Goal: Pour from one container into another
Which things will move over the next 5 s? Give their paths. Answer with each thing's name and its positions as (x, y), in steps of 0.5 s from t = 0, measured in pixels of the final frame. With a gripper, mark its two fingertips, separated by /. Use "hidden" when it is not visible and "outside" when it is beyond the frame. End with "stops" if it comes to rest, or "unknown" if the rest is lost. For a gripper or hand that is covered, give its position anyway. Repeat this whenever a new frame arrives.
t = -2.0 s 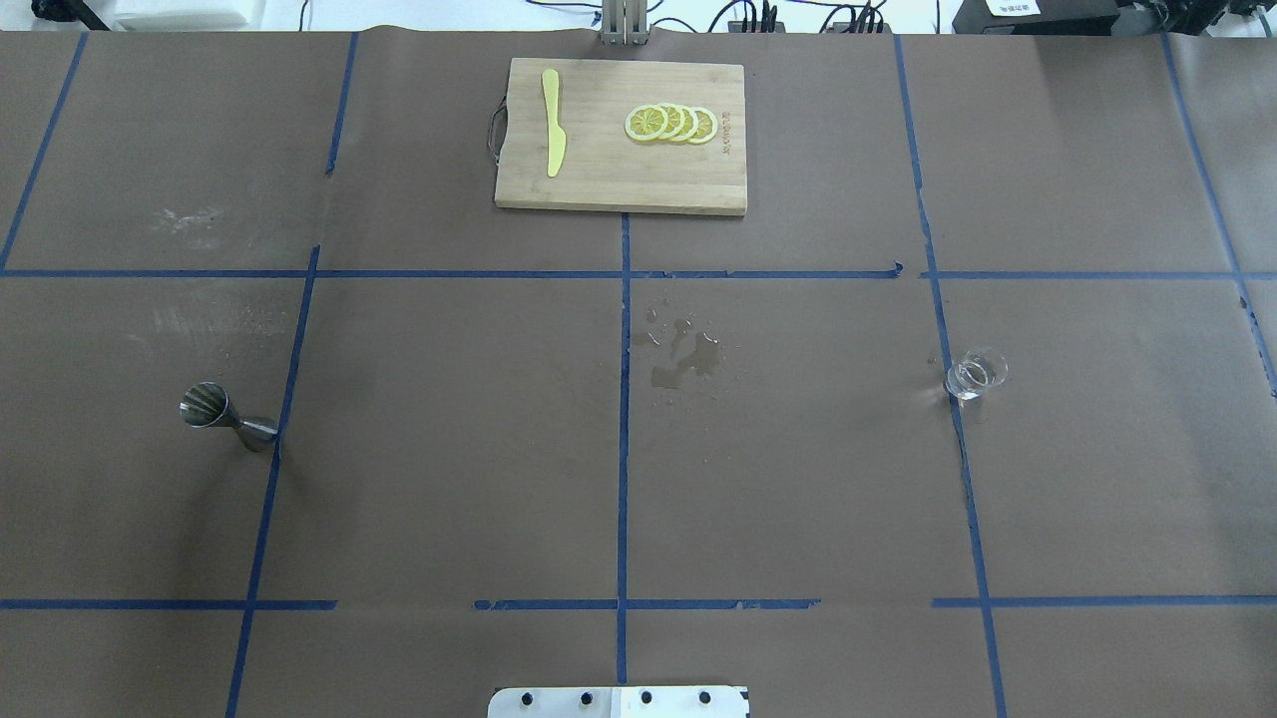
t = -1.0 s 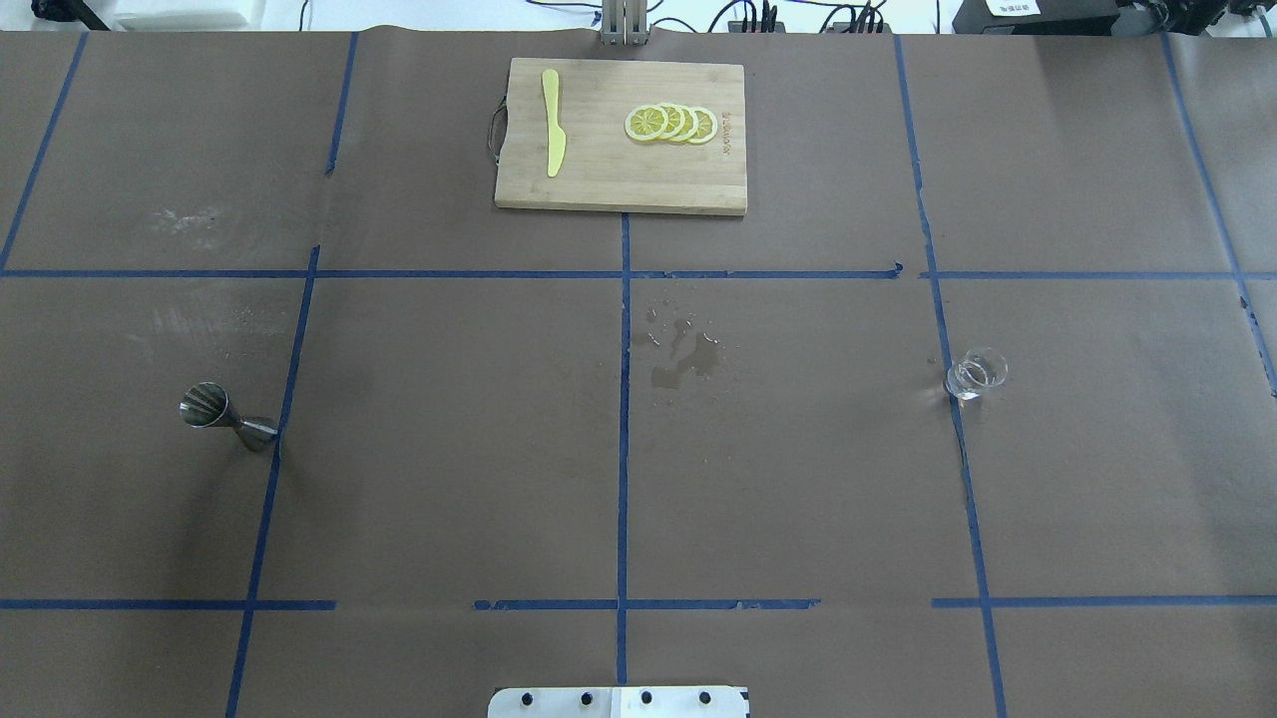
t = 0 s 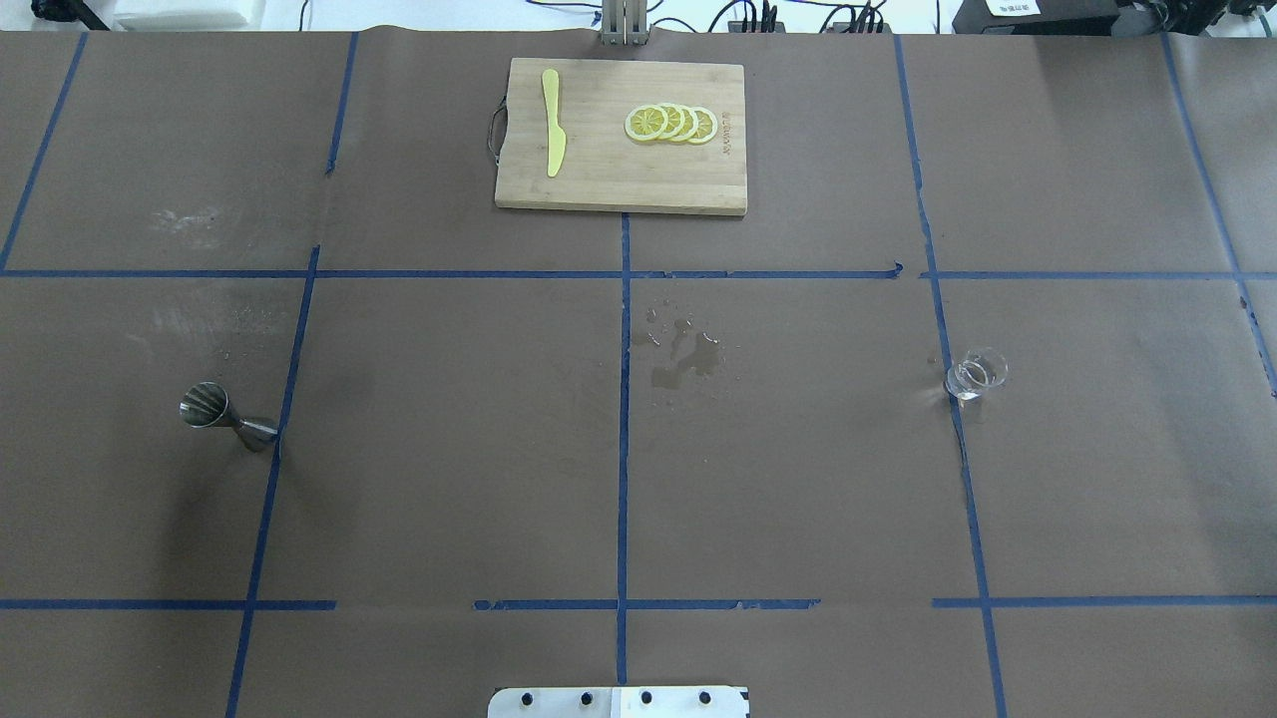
robot's left gripper: outside outside outside (60, 132)/(136, 168) (94, 207)/(182, 220) (112, 302)/(201, 303) (109, 332)/(198, 334) (142, 360)/(227, 364) (158, 377)/(241, 382) (173, 394)/(254, 399) (184, 408)/(263, 415)

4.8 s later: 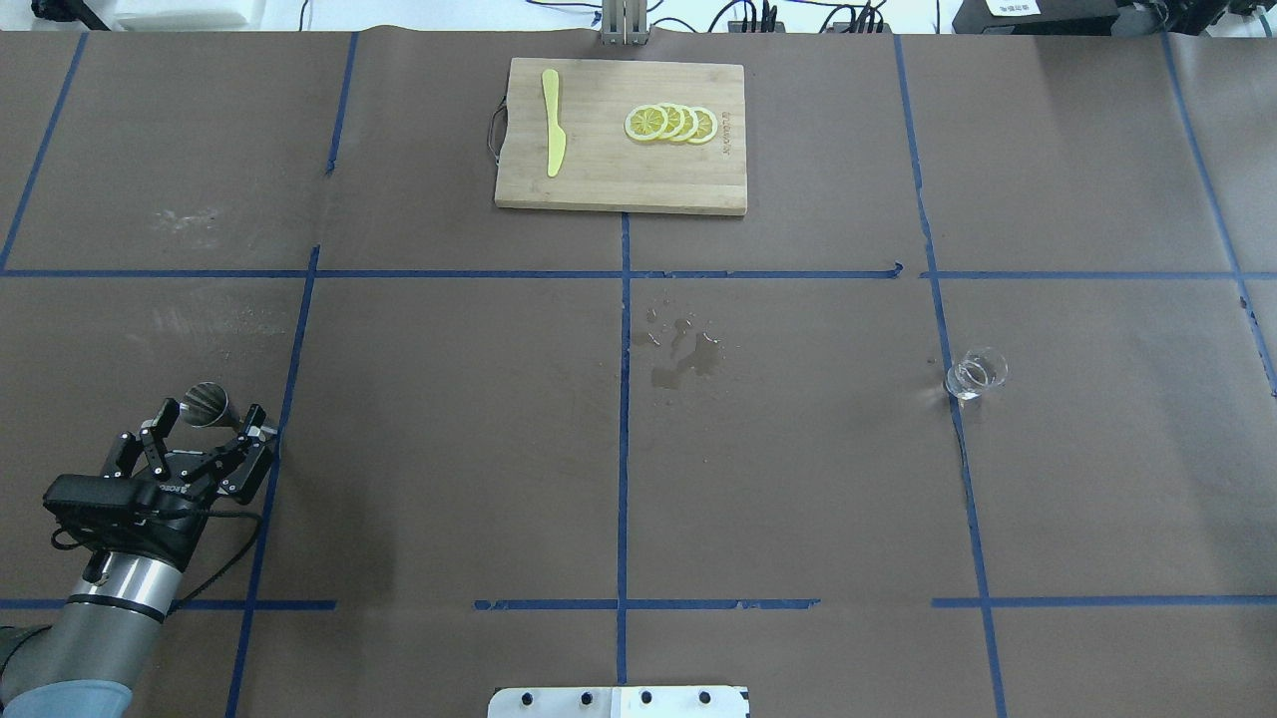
steel jigger: (227, 417) (227, 417) (227, 417) (227, 417) (225, 414) (221, 407) (241, 400) (315, 398) (392, 380) (499, 330) (612, 292)
robot's left gripper: (179, 404)/(259, 410) (200, 414)/(274, 421) (215, 412)/(267, 417) (213, 411)/(262, 415) (218, 410)/(258, 413) (231, 407)/(248, 408) (232, 395)/(249, 398) (315, 391)/(332, 399) (412, 379)/(425, 393) (521, 322)/(527, 342) (624, 302)/(627, 323)

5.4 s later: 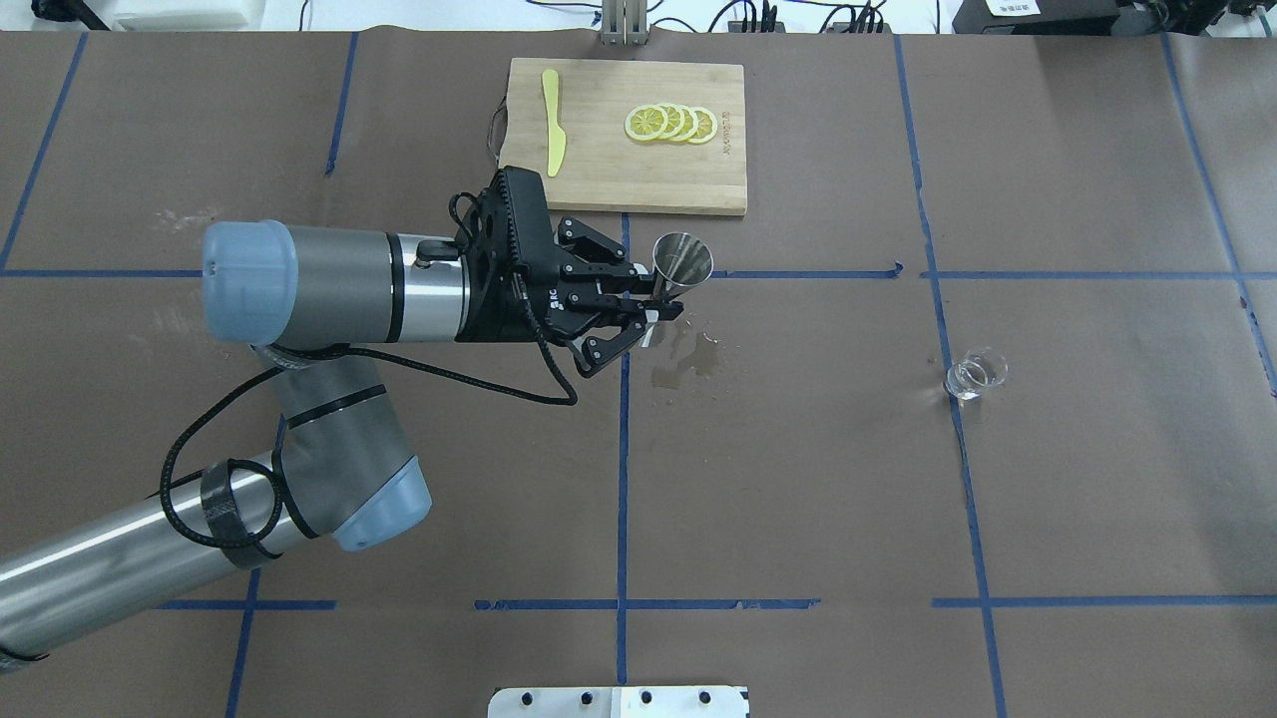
robot's right gripper: outside outside (1210, 270)/outside (1070, 297)/(1157, 310) (984, 337)/(1072, 345) (964, 347)/(1050, 353) (984, 349)/(1064, 354) (962, 354)/(1042, 357) (942, 358)/(1020, 360) stops

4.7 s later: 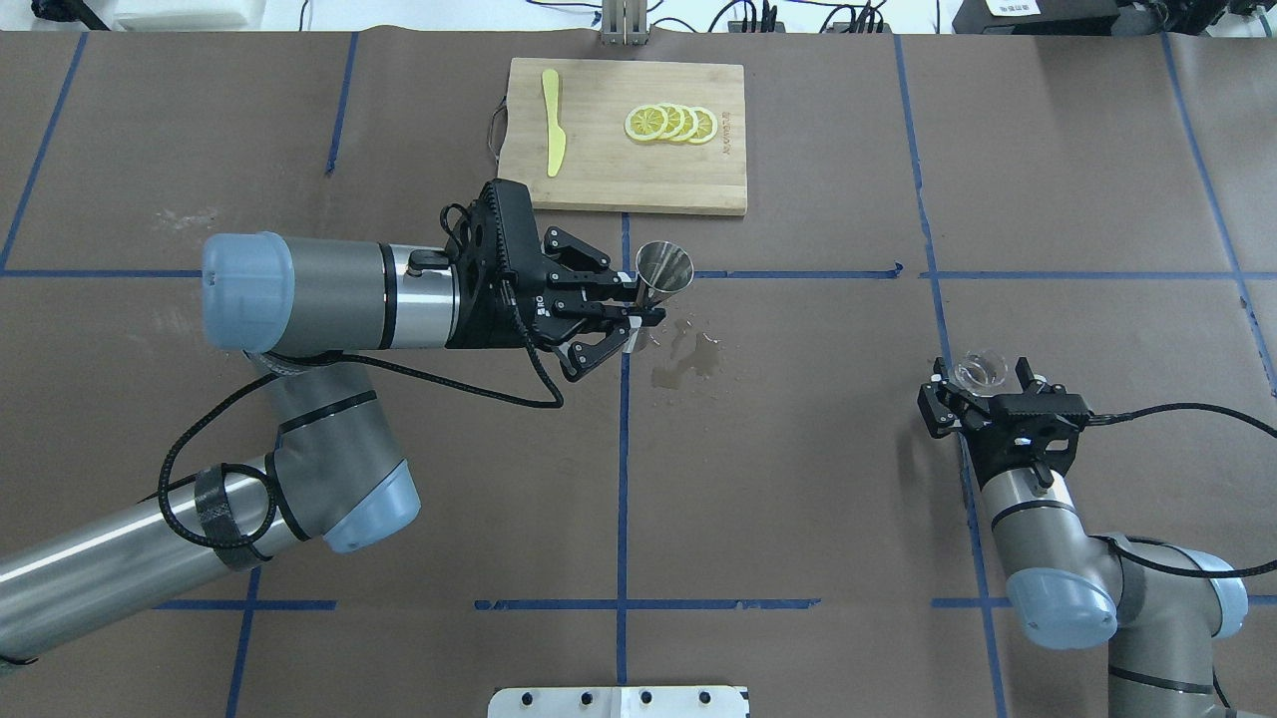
small clear glass cup: (976, 375) (977, 375) (975, 373) (971, 372) (962, 359) (953, 338) (960, 311) (964, 299) (957, 293) (925, 280) (874, 257)
robot's right gripper: (940, 363)/(1016, 364) (946, 362)/(1012, 363) (953, 360)/(1002, 360) (955, 358)/(996, 358) (935, 344)/(975, 345) (925, 325)/(964, 322) (930, 296)/(971, 292) (934, 289)/(976, 281) (935, 278)/(977, 268) (904, 274)/(948, 260) (873, 264)/(920, 248)

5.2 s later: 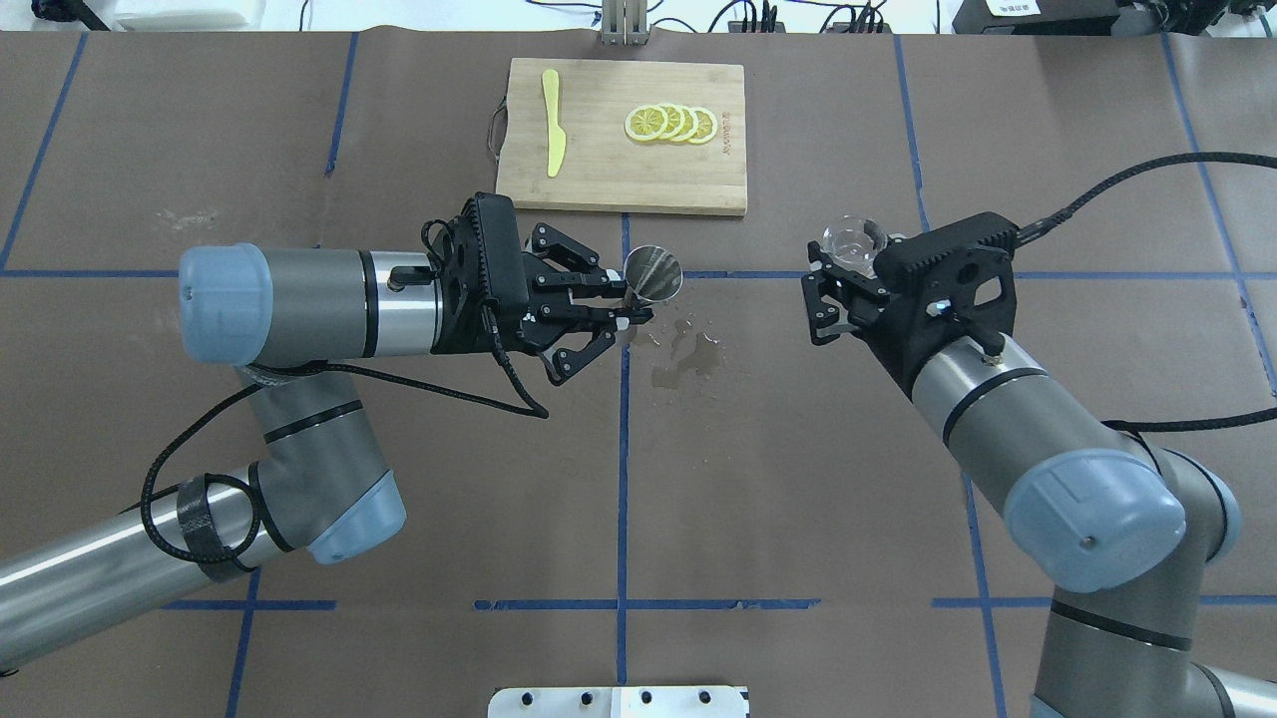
small clear glass cup: (848, 245) (808, 219) (776, 203) (758, 211) (741, 223) (728, 230) (723, 236) (719, 243) (710, 244) stops
robot's right gripper: (823, 247)/(872, 231) (778, 223)/(830, 204) (744, 203)/(798, 179) (731, 216)/(784, 186) (721, 227)/(771, 194) (709, 236)/(757, 201) (704, 245)/(751, 209) (700, 249)/(746, 212) (694, 247)/(739, 209) stops

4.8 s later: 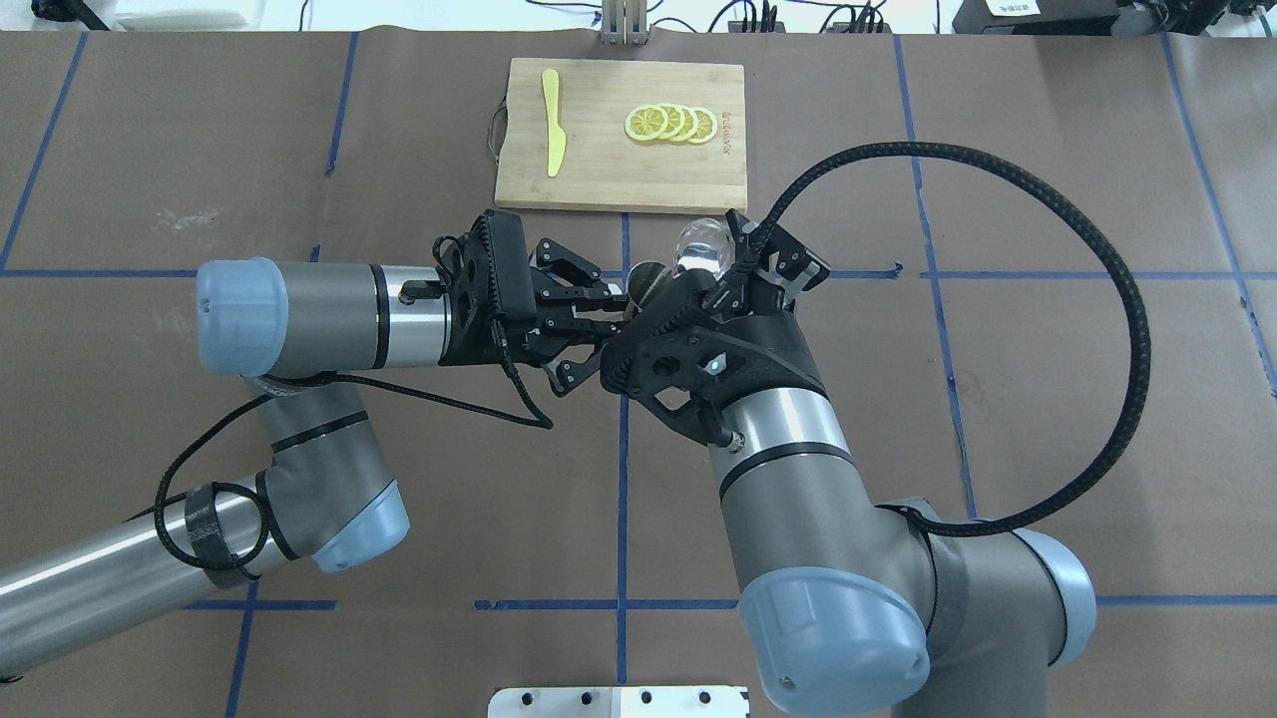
robot's right gripper: (693, 253)/(735, 213) (694, 254)/(734, 214) (684, 239)/(721, 196) (684, 240)/(719, 197) (687, 237)/(720, 193) (688, 237)/(718, 192) (687, 237)/(717, 192) (691, 235)/(716, 188) (691, 234)/(716, 188) (691, 234)/(716, 187) (676, 230)/(709, 185)

